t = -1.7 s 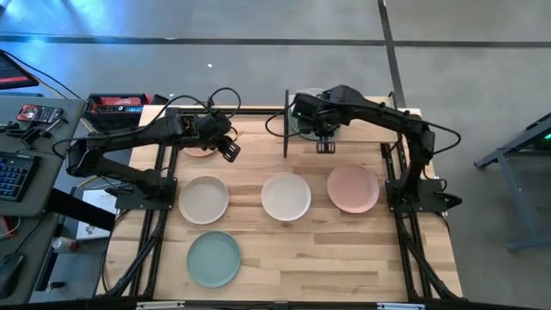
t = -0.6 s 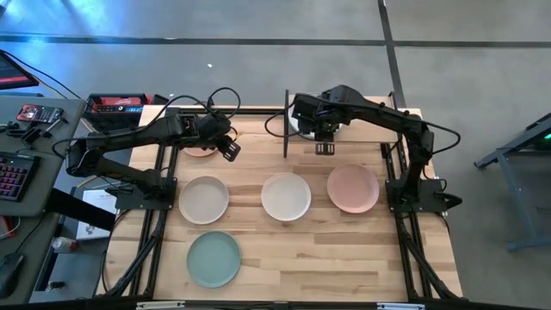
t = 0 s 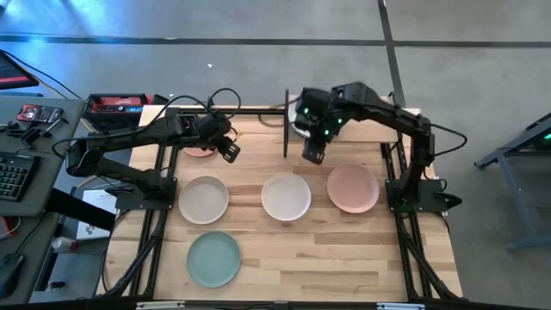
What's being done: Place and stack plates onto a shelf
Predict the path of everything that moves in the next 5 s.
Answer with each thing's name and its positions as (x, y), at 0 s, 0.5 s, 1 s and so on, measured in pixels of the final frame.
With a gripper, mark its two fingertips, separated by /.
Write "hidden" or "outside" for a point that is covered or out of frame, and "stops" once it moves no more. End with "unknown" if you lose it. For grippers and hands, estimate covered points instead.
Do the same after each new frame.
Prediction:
pink plate: (353, 188) (353, 188) (353, 188) (353, 188) (353, 188) (353, 189) (349, 190) (339, 184) (330, 161) (322, 134) (314, 107)
robot's left gripper: (228, 139)/(232, 143) (232, 149)/(235, 153) (233, 151)/(235, 156) (234, 151)/(236, 155) (233, 150)/(236, 155) (233, 150)/(236, 155) (234, 150)/(236, 155) (237, 148)/(240, 153) (237, 146)/(239, 151) stops
robot's right gripper: (307, 152)/(309, 146) (308, 175)/(312, 169) (325, 192)/(330, 187) (332, 201)/(337, 197) (334, 206)/(338, 202) (335, 204)/(336, 204) (330, 200)/(330, 200) (323, 191)/(323, 191) (322, 170)/(322, 170) (330, 134)/(330, 134) (324, 131)/(324, 131)

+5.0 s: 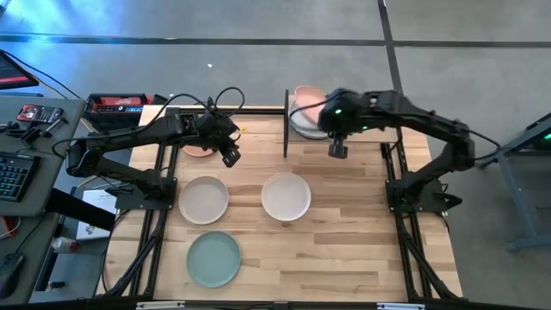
robot's left gripper: (235, 142)/(238, 146) (234, 140)/(237, 144) (236, 142)/(240, 147) (235, 147)/(239, 151) (232, 149)/(235, 153) (232, 149)/(235, 153) (231, 147)/(234, 152) (218, 143)/(222, 147) (212, 150)/(216, 153) (207, 152)/(211, 155) (204, 155)/(208, 158)
robot's right gripper: (324, 131)/(324, 131) (324, 136)/(324, 136) (322, 133)/(322, 133) (324, 134)/(323, 128) (319, 128)/(320, 121) (320, 130)/(321, 124) (318, 129)/(319, 123) (314, 114)/(316, 108) stops

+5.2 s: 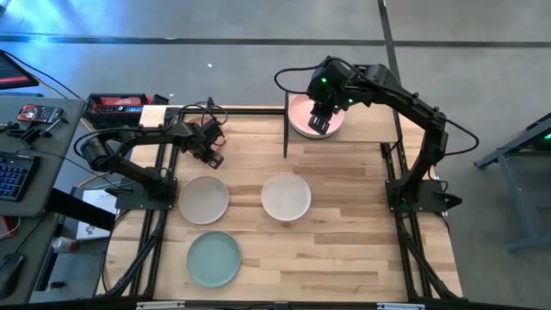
terracotta plate: (201, 136) (205, 139) (218, 143) (239, 148) (248, 160) (256, 167) (259, 166) (262, 167) (265, 171) (282, 170) (296, 138)
robot's left gripper: (206, 155)/(209, 158) (212, 158)/(212, 158) (219, 159)/(219, 159) (227, 169)/(227, 169) (235, 183)/(235, 183) (243, 193)/(243, 193) (247, 188)/(247, 188) (248, 188)/(248, 189) (249, 190)/(247, 195) (250, 183)/(248, 191) (248, 161)/(248, 168)
robot's right gripper: (312, 113)/(314, 107) (309, 117)/(313, 112) (303, 133)/(307, 129) (297, 148)/(302, 145) (286, 160)/(292, 157) (283, 161)/(289, 158) (283, 161)/(289, 159) (286, 163)/(286, 162) (287, 164)/(287, 164) (304, 159)/(304, 159) (317, 125)/(317, 125)

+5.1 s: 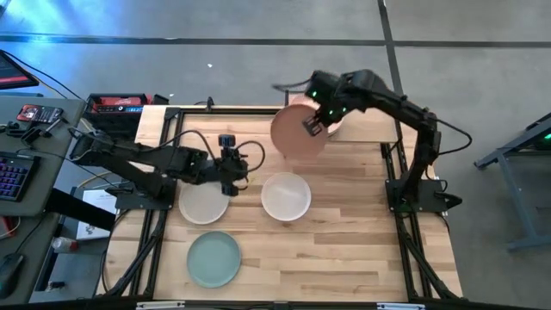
terracotta plate: (299, 132) (319, 107) (339, 91) (354, 97) (373, 104) (369, 110) (368, 114) stops
robot's left gripper: (248, 155)/(248, 163) (242, 135)/(244, 142) (239, 128)/(241, 135) (238, 125)/(240, 132) (237, 124)/(239, 130) (237, 124)/(239, 130) (237, 123)/(239, 130) (233, 136)/(235, 142) (226, 169)/(229, 173) (218, 189)/(221, 193) (220, 198)/(224, 202)
robot's right gripper: (321, 120)/(321, 120) (344, 96)/(344, 96) (365, 82)/(365, 82) (381, 96)/(381, 96) (395, 113)/(395, 113) (390, 121)/(390, 121) (389, 120)/(393, 121) (384, 117)/(388, 118) (363, 128)/(366, 129) (351, 145)/(355, 146) (340, 157)/(343, 158)

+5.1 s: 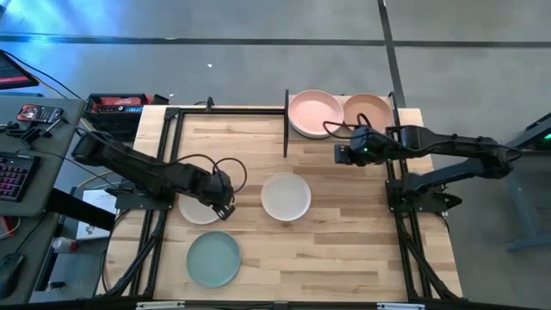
beige plate: (204, 200) (204, 200) (202, 199) (211, 192) (224, 185) (238, 171) (247, 174) (253, 175) (256, 175) stops
robot's left gripper: (221, 200)/(225, 204) (224, 204)/(228, 208) (222, 206)/(226, 210) (224, 212)/(224, 213) (220, 207)/(220, 207) (223, 192)/(223, 192) (227, 192)/(227, 192) (231, 190)/(231, 190) (235, 190)/(235, 190) (237, 188)/(237, 189) (239, 187)/(236, 190)
robot's right gripper: (338, 158)/(342, 158) (334, 161)/(337, 161) (333, 162)/(337, 161) (332, 161)/(335, 161) (314, 155)/(316, 155) (289, 164)/(292, 164) (279, 176)/(282, 176) (278, 172)/(281, 172) stops

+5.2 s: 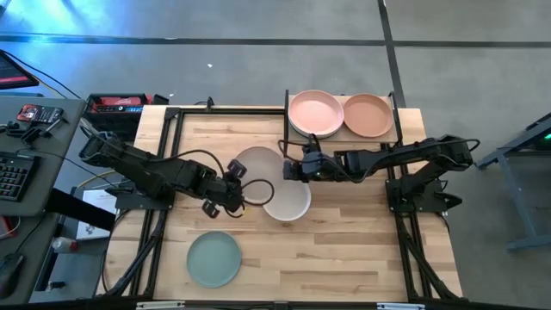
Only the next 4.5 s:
beige plate: (260, 175) (268, 164) (280, 166) (313, 151) (351, 122) (377, 106) (374, 107) (370, 110) (368, 114) (368, 115)
robot's left gripper: (241, 186)/(237, 191) (242, 188)/(239, 195) (246, 183)/(243, 190) (247, 174)/(245, 182) (244, 152)/(244, 160) (241, 135)/(242, 142) (239, 132)/(240, 139) stops
robot's right gripper: (283, 171)/(284, 171) (292, 163)/(292, 163) (301, 163)/(301, 163) (338, 150)/(338, 150) (378, 127)/(378, 127) (402, 119)/(402, 119) (399, 119)/(399, 119) (394, 119)/(394, 119) (392, 118)/(394, 119) (377, 116)/(382, 119)

